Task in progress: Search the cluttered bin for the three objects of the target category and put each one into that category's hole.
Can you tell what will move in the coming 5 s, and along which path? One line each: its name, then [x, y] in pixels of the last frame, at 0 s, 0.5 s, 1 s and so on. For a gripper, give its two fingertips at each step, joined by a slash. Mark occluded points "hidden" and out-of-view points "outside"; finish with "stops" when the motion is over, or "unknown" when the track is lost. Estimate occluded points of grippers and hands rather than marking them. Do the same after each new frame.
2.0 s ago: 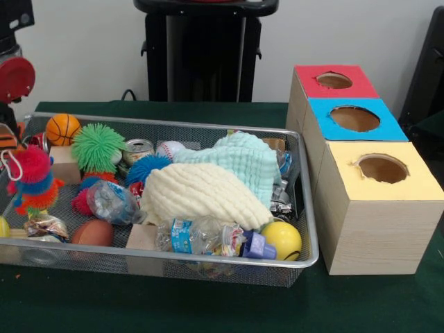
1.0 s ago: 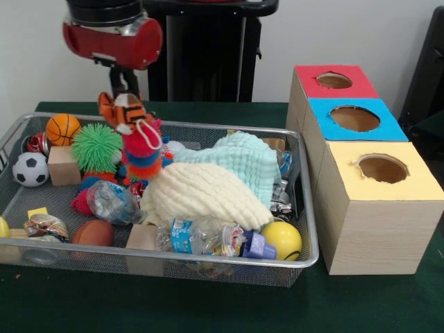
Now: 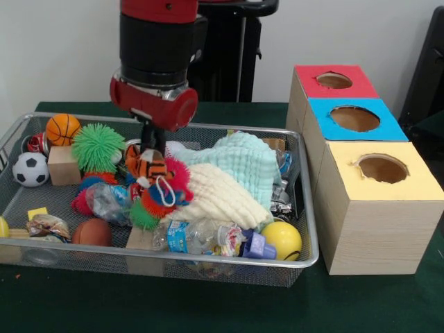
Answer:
orange striped plush tiger: [148, 165] [110, 197] [82, 214] [73, 216] [52, 221] [54, 222] [60, 219] [59, 216] [59, 216] [54, 212] [55, 210]
multicolored spiky caterpillar toy: [162, 194] [151, 199] [138, 205] [127, 210] [106, 226] [104, 226] [107, 225] [101, 225] [101, 225] [94, 221] [99, 221]
crushed clear plastic bottle: [112, 204] [107, 206] [102, 205] [100, 202] stops
crushed gold can: [49, 228] [52, 229] [46, 229] [40, 228] [28, 228] [29, 228] [31, 228] [29, 228] [29, 228] [25, 223] [28, 223]
brown toy football: [92, 238] [96, 240] [94, 243] [93, 244] [93, 248] [93, 248] [93, 248] [93, 248] [93, 248] [90, 246] [91, 243]
gripper: [141, 172]/[141, 172] [104, 200]/[103, 200] [97, 216]/[80, 203] [83, 212]/[66, 199] [40, 221]/[24, 207] [24, 232]/[9, 217] [58, 225]/[40, 211] [85, 218]/[64, 204] [82, 221]/[62, 207] [74, 211]/[55, 196] [78, 197]/[60, 182]

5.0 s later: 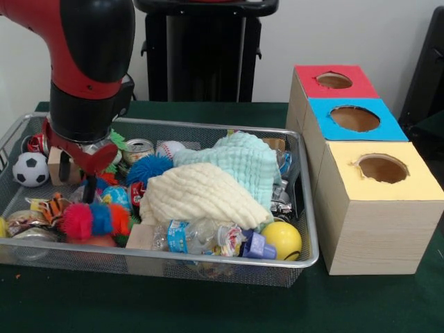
orange striped plush tiger: [55, 210] [62, 220] [60, 218] [58, 228] [57, 229] [56, 231] [58, 237] [58, 239] [55, 240] [53, 248] [39, 198]
gripper: [79, 198]/[61, 183] [73, 194]/[55, 179] [67, 199]/[50, 183] [54, 212]/[37, 196] [56, 216]/[39, 202] [71, 228]/[53, 214] [70, 252]/[51, 237] [67, 251]/[48, 235] [53, 235]/[51, 233] [49, 247]/[49, 247] [35, 199]/[35, 199]

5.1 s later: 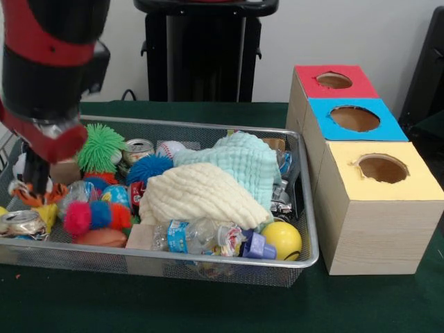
orange striped plush tiger: [37, 193] [21, 140] [27, 76] [94, 60] [184, 61] [259, 55] [300, 53] [300, 59] [307, 67] [325, 75] [339, 82]
crushed gold can: [23, 225] [28, 227] [34, 229] stops
gripper: [33, 196]/[33, 196] outside outside [83, 42]/[83, 42] [168, 48]/[168, 48] [249, 37]/[249, 37] [296, 35]/[296, 35] [293, 44]/[293, 44] [298, 51]/[298, 51] [319, 60]/[319, 60] [335, 70]/[335, 70]

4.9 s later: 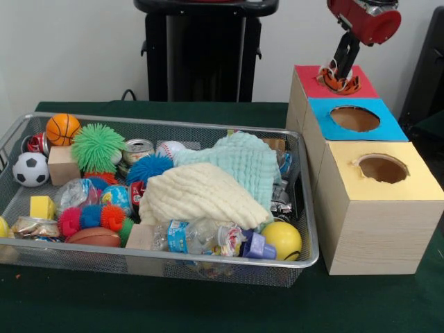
orange striped plush tiger: [339, 82] [339, 82] [332, 81] [337, 78] [357, 80] [356, 85] [344, 84] [344, 83] [342, 77] [332, 73] [327, 79]
gripper: [336, 71]/[336, 71] [329, 73]/[329, 73] [326, 72]/[326, 72] [339, 69]/[339, 69] [353, 71]/[353, 71] [347, 75]/[347, 75] [337, 76]/[337, 76] [339, 75]/[339, 75] [334, 66]/[334, 66] [324, 65]/[324, 65] [321, 71]/[321, 71]

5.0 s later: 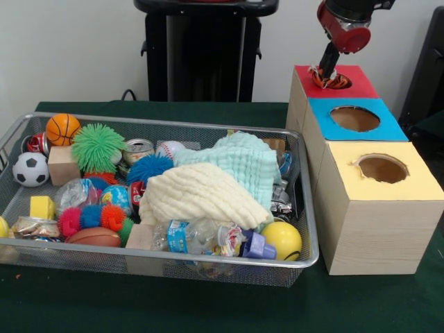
orange striped plush tiger: [327, 79] [330, 78] [330, 78] [331, 78] [330, 75] [324, 71] [315, 68] [311, 69] [267, 110] [254, 125] [254, 125]
gripper: [321, 71]/[321, 71] [324, 69]/[324, 69] [324, 70]/[324, 70] [325, 68]/[325, 68] [322, 66]/[322, 66] [318, 61]/[318, 61] [308, 55]/[308, 55] [307, 55]/[307, 55] [312, 63]/[303, 48] [315, 61]/[306, 46] [311, 63]/[303, 47]

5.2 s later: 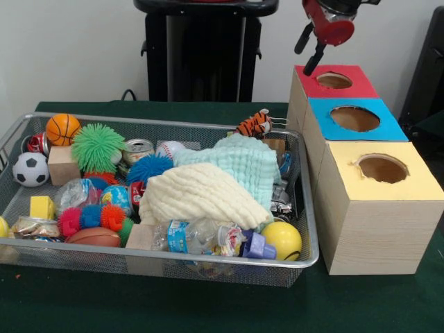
gripper: [304, 67]/[297, 51] [281, 83]/[275, 67] [267, 94]/[261, 78] [251, 103]/[246, 88] [250, 119]/[244, 104] [255, 133]/[248, 117] [254, 134]/[247, 118] [257, 133]/[250, 118] [269, 133]/[261, 117] [271, 131]/[263, 116] [265, 124]/[258, 109]

